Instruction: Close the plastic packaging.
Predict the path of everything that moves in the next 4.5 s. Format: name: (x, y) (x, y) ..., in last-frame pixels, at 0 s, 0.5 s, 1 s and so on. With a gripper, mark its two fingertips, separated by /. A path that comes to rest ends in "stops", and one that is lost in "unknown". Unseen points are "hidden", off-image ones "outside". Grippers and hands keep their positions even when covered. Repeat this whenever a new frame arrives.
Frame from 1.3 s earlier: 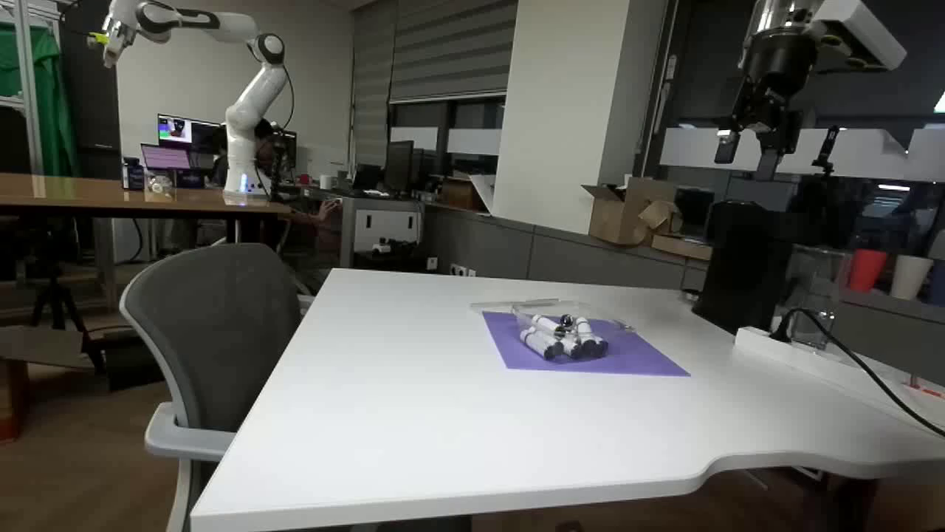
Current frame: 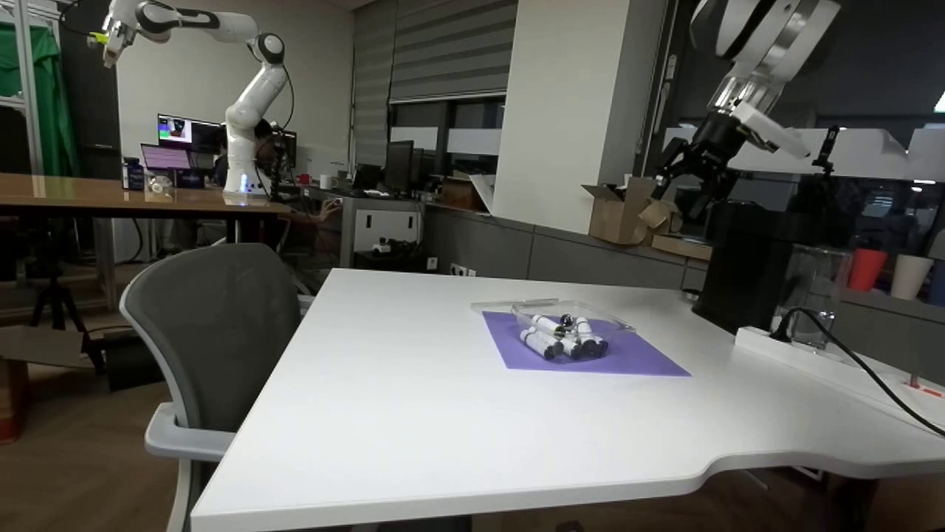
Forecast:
clear plastic clamshell packaging: (558, 325) (558, 325) (558, 325) (558, 325) (558, 325) (558, 324) (561, 317) (570, 308) (571, 330) (571, 330)
right gripper: (654, 198)/(688, 220) (625, 231)/(660, 253) (610, 247)/(642, 272) (591, 261)/(618, 290) (563, 274)/(581, 308) (547, 264)/(556, 303) (555, 236)/(552, 280) (582, 189)/(565, 235) (588, 168)/(572, 214) (578, 143)/(575, 193)

